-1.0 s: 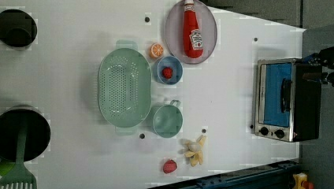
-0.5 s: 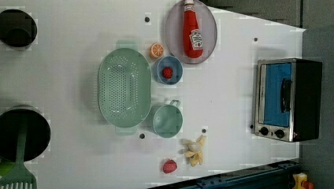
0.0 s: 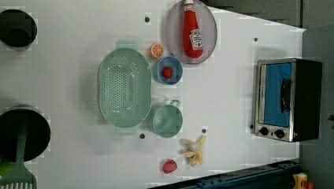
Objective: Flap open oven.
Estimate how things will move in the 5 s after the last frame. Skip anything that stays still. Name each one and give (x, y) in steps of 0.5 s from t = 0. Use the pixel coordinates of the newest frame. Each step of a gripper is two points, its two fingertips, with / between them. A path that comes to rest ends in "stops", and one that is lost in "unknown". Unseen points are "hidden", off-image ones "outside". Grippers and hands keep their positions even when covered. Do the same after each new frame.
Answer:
blue oven door with black handle: (278, 95) (278, 95) (278, 95) (278, 95) (278, 95) (278, 95) (278, 95) (276, 95) (272, 95) (266, 94) (251, 94)
robot gripper: outside (308, 120)/(310, 117) (312, 107)/(314, 104) (306, 103)/(307, 100) (297, 103)/(297, 100) (291, 101)/(291, 98) (287, 99)/(287, 96) (281, 98)/(282, 95) (273, 95)/(273, 92) (260, 93)/(261, 90) (237, 95)/(237, 93)

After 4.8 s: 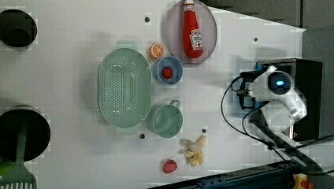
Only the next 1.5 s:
blue oven door with black handle: (254, 94) (247, 94) stops
robot gripper: (240, 94)/(240, 91) (233, 97)/(233, 94) (234, 94)/(234, 91) (235, 84)/(236, 81)

